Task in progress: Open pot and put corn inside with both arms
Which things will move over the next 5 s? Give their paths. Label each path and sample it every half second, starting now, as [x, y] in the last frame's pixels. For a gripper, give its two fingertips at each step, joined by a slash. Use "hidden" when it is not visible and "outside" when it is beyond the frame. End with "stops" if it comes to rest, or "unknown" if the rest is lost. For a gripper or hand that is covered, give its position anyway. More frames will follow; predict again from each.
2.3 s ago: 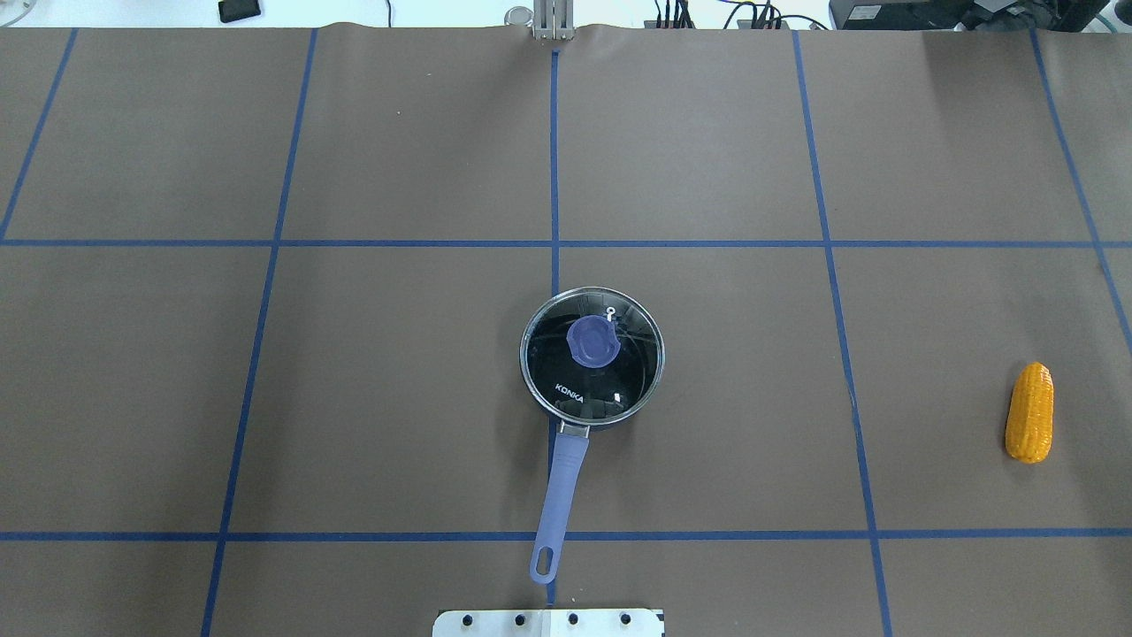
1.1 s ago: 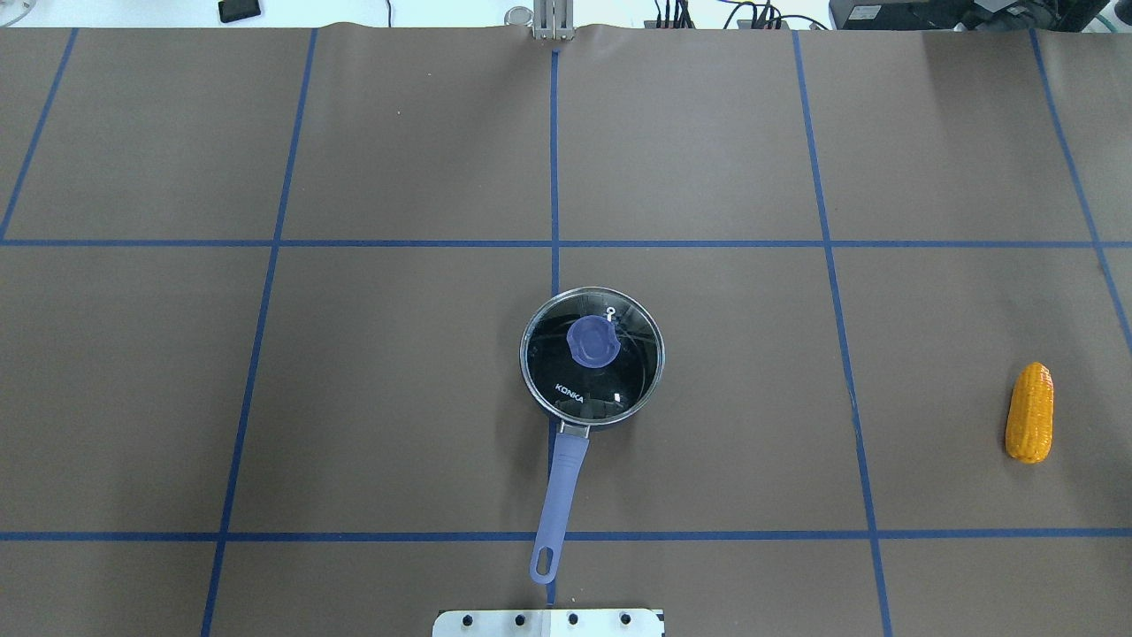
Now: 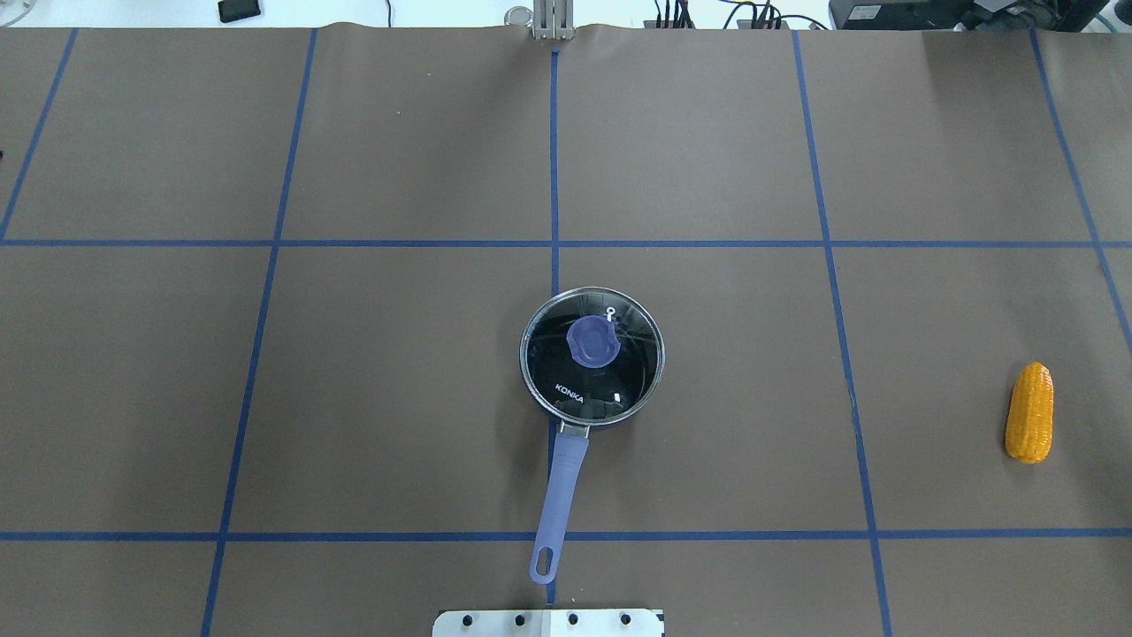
glass lid with blue knob: [592, 356] [592, 356] [592, 356] [592, 356] [592, 356] [592, 356] [594, 356] [594, 354] [420, 349] [265, 373] [117, 398]
robot's left gripper: outside/[14, 167] [215, 182]/[290, 185] [418, 256]/[497, 245] [543, 313]/[617, 295] [562, 348]/[633, 328] [561, 353]/[627, 334] [572, 351]/[617, 338] [557, 350]/[606, 341] [390, 338]/[442, 343] [190, 337]/[240, 356] [94, 374]/[135, 402]

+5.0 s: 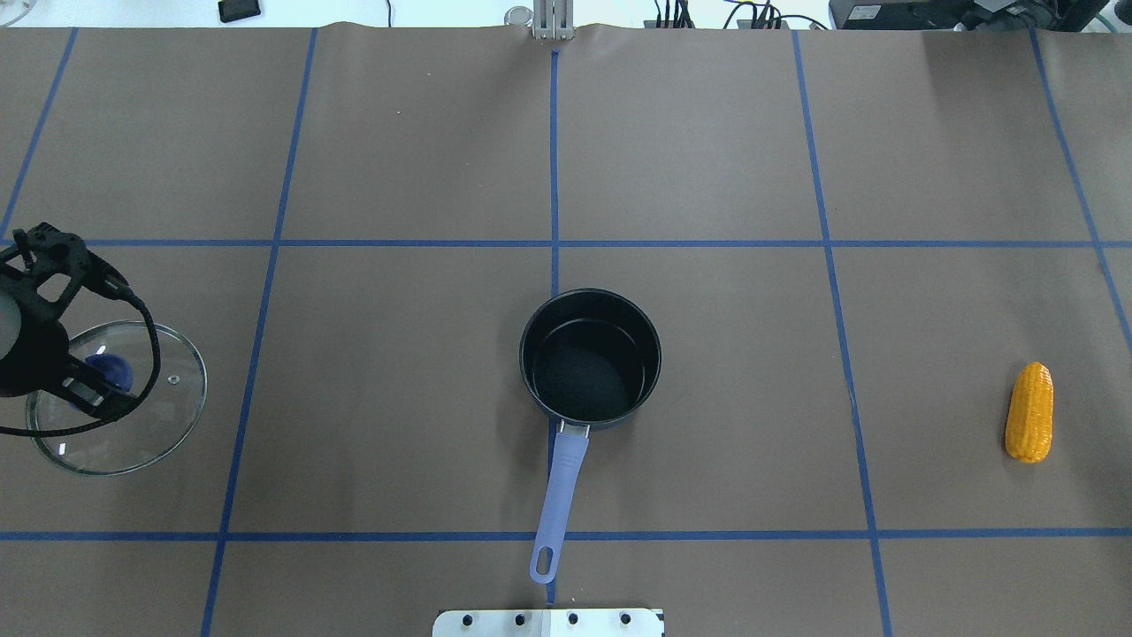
robot's left gripper: [95, 373]/[137, 401] [75, 360]/[108, 391] [95, 357]/[123, 386] [95, 353]/[129, 388] [65, 327]/[113, 368] outside outside outside stops
robot's right gripper: outside outside outside outside outside outside outside [1064, 286]/[1129, 288] [1039, 356]/[1106, 358] [1006, 381]/[1071, 383] [995, 393]/[1044, 395]

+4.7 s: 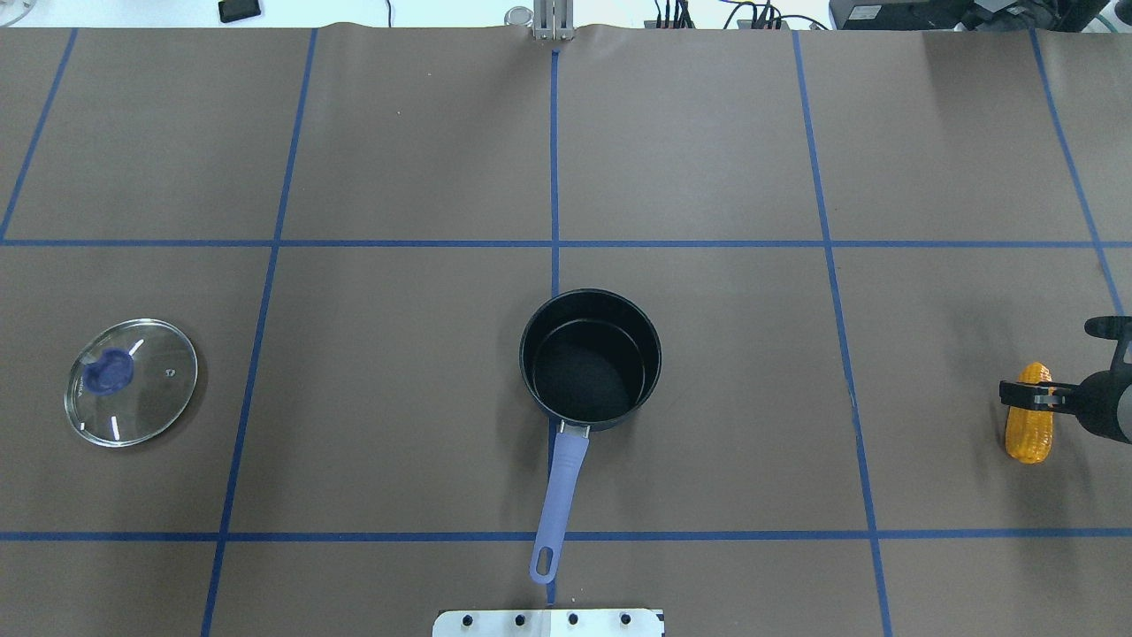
yellow corn cob: [1029, 412] [1024, 406] [950, 368] [837, 302] [674, 283] [601, 352] [589, 366] stops
robot's right gripper: [996, 388]/[1059, 391] [995, 392]/[1022, 392] [922, 352]/[945, 352] [805, 280]/[829, 283] [649, 264]/[675, 271] [582, 311]/[620, 320] [576, 277]/[645, 292] [719, 175]/[787, 174] [971, 182]/[1036, 167] outside outside

